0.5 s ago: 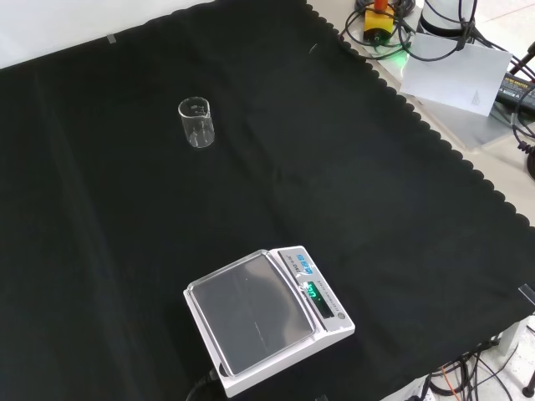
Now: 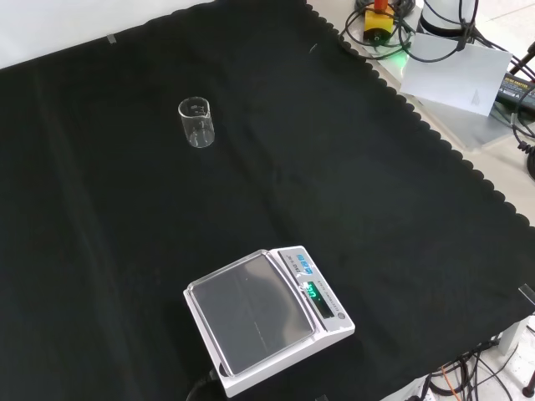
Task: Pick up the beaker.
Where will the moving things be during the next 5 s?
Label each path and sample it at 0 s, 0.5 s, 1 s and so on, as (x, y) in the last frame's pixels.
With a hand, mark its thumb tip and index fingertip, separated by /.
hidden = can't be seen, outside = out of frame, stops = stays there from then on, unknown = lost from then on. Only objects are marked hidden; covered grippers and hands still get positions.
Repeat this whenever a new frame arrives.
white five-fingered robot hand: outside outside outside (281, 3)/(201, 0) (254, 42)/(171, 13) (237, 65)/(157, 33) (235, 98)/(160, 77) (226, 111)/(156, 93) (217, 118)/(150, 101) (215, 125)/(150, 112) (214, 133)/(152, 124)

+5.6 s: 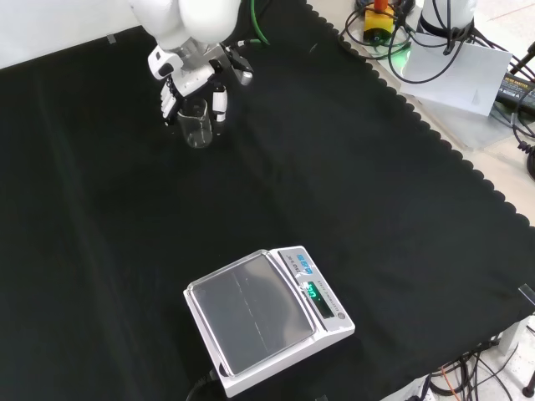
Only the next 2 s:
clear glass beaker: (195, 123) (194, 123) (194, 125) (191, 114) (187, 102)
white five-fingered robot hand: (218, 134)/(172, 133) (215, 134)/(176, 128) (214, 137)/(177, 129) (211, 126)/(173, 117) (208, 115)/(169, 105)

